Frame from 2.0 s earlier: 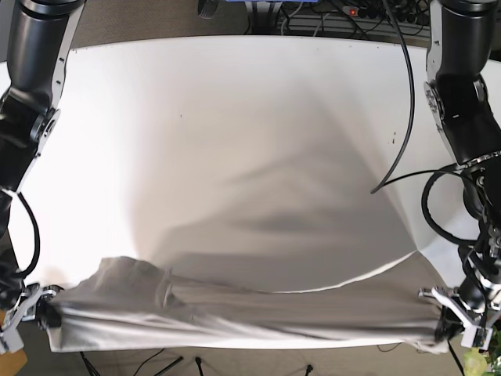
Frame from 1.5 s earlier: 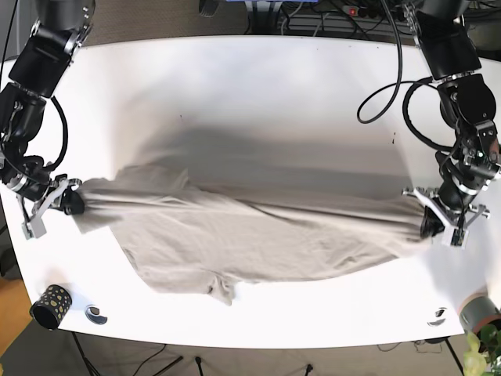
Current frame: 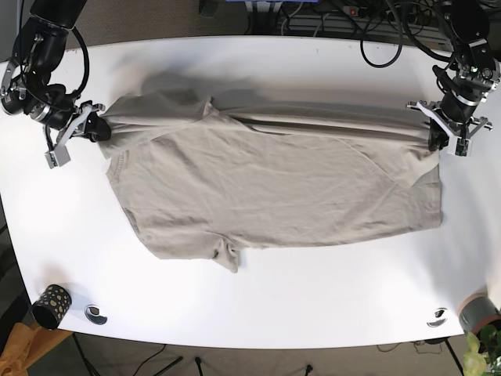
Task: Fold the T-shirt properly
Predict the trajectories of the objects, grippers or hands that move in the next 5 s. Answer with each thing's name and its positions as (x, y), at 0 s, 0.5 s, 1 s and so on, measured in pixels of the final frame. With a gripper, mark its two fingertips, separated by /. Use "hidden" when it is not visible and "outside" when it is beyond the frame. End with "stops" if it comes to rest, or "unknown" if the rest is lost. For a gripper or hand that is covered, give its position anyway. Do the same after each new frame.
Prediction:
robot's left gripper: (438, 151)/(437, 151) (442, 141)/(441, 141) (442, 141)/(441, 141) (442, 141)/(441, 141) (442, 141)/(441, 141) (442, 141)/(441, 141) (442, 134)/(441, 134) (442, 134)/(441, 134) (446, 157)/(445, 157) stops
robot's right gripper: (105, 138)/(104, 138) (122, 129)/(97, 134) (131, 88)/(111, 90) (155, 86)/(136, 87) (147, 97)/(146, 97) (148, 96)/(147, 97) (132, 154)/(131, 154) (137, 191)/(137, 191) (134, 184)/(108, 190) (114, 130)/(90, 136) (122, 124)/(97, 129)

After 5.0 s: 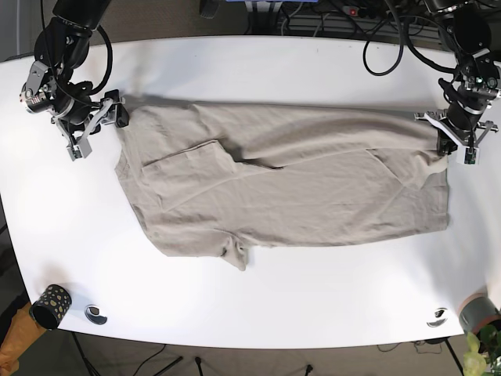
beige T-shirt: (274, 175) (275, 174) (277, 173) (278, 172) (279, 171) (279, 171) (280, 170) (284, 161) (287, 140) (286, 128) (285, 127)
robot's left gripper: (445, 157)/(445, 157) (445, 157)/(445, 157) (453, 155)/(451, 155) (474, 119)/(453, 117) (466, 131)/(446, 127) (465, 129)/(445, 126) (460, 127)/(449, 126) (467, 119)/(466, 119) (467, 93)/(467, 93) (475, 86)/(459, 83) (484, 127)/(466, 122)
robot's right gripper: (122, 124)/(97, 129) (121, 125)/(110, 127) (116, 123)/(114, 123) (115, 122)/(113, 122) (121, 119)/(103, 123) (122, 125)/(105, 128) (121, 123)/(112, 124) (125, 110)/(123, 111) (120, 79)/(118, 80) (126, 74)/(102, 80) (143, 107)/(115, 116)

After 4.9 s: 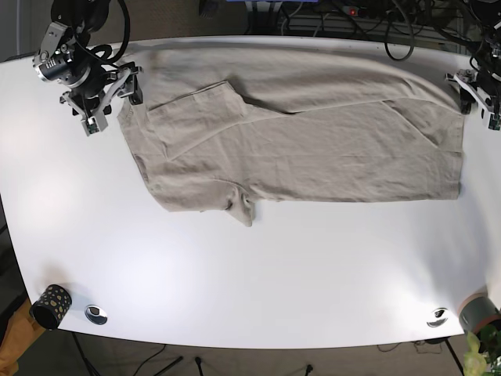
robot's left gripper: (484, 119)/(467, 115) (463, 153)/(447, 148) (440, 151)/(424, 146) (440, 148)/(435, 147) (455, 159)/(454, 159) (472, 157)/(471, 157) (478, 150)/(470, 149) outside/(485, 167) outside/(483, 166) outside/(482, 160) (488, 191)/(461, 194)
robot's right gripper: (137, 102)/(109, 110) (157, 120)/(130, 129) (158, 119)/(131, 129) (158, 119)/(131, 128) (158, 119)/(131, 129) (158, 119)/(131, 129) (158, 119)/(131, 128) (153, 147)/(126, 155) (151, 194)/(126, 197) (170, 199)/(146, 200) (163, 199)/(162, 199)

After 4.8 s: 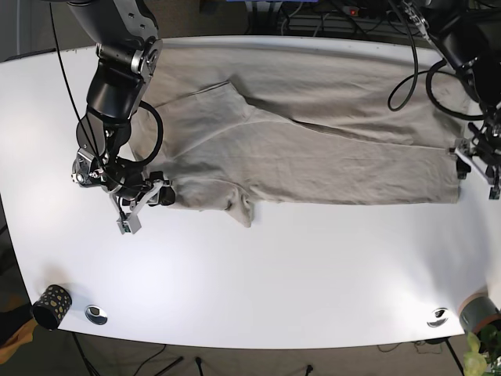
beige T-shirt: (291, 127) (291, 127) (291, 127) (291, 131) (284, 137) (279, 133) (278, 120) (278, 116) stops
robot's left gripper: (487, 181)/(463, 178) (475, 197)/(449, 202) (457, 200)/(435, 202) (453, 209)/(452, 209) (458, 219)/(458, 219) (458, 188)/(457, 188) (456, 163)/(456, 163) (461, 151)/(453, 149) (474, 172)/(448, 166) (459, 149)/(435, 142) (459, 150)/(434, 143)
robot's right gripper: (169, 200)/(157, 201) (164, 199)/(162, 199) (164, 197)/(162, 197) (156, 209)/(156, 209) (127, 216)/(127, 216) (118, 175)/(118, 176) (134, 125)/(133, 125) (130, 115)/(116, 119) (155, 149)/(121, 157) (182, 161)/(155, 168) (173, 173)/(170, 174)

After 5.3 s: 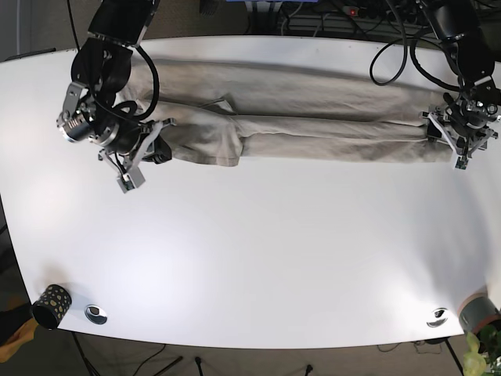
beige T-shirt: (278, 114) (279, 118) (279, 122) (280, 126) (279, 140) (279, 140) (275, 140) (265, 141) (255, 142) (248, 142) (243, 142)
robot's left gripper: (458, 150)/(434, 142) (459, 150)/(435, 143) (458, 150)/(434, 143) (467, 144)/(443, 139) (479, 158)/(451, 155) (467, 126)/(442, 128) (453, 138)/(433, 140) (444, 148)/(442, 147) (369, 154)/(367, 153) (331, 158)/(329, 157) (305, 161)/(301, 159)
robot's right gripper: (162, 158)/(161, 158) (154, 118)/(153, 119) (178, 113)/(151, 122) (181, 133)/(158, 139) (179, 146)/(155, 154) (180, 142)/(156, 150) (179, 142)/(156, 150) (182, 142)/(159, 150) stops

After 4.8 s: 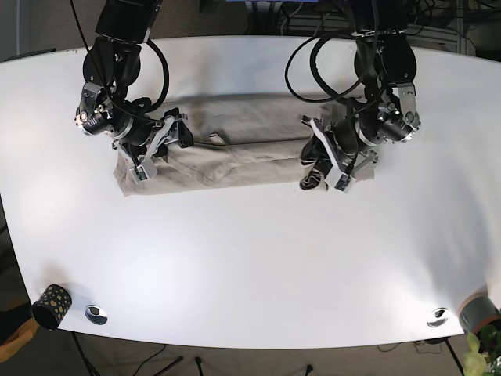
beige T-shirt: (243, 142) (242, 142) (242, 142) (241, 143) (241, 143) (241, 143) (240, 144) (239, 144) (239, 144) (241, 145) (216, 150)
robot's left gripper: (311, 162)/(309, 161) (298, 166)/(272, 155) (325, 184)/(303, 167) (318, 157)/(310, 150) (270, 149)/(265, 140) (320, 179)/(313, 172) (266, 189)/(260, 181) (331, 176)/(323, 170) (365, 150)/(357, 147) (367, 147)/(359, 144) (341, 145)/(334, 141)
robot's right gripper: (186, 143)/(162, 150) (186, 143)/(162, 151) (182, 151)/(158, 157) (169, 166)/(147, 171) (169, 163)/(147, 168) (170, 163)/(147, 168) (171, 163)/(149, 167) (123, 174)/(103, 172) (111, 162)/(92, 153) (158, 161)/(137, 157) (139, 156)/(137, 156)

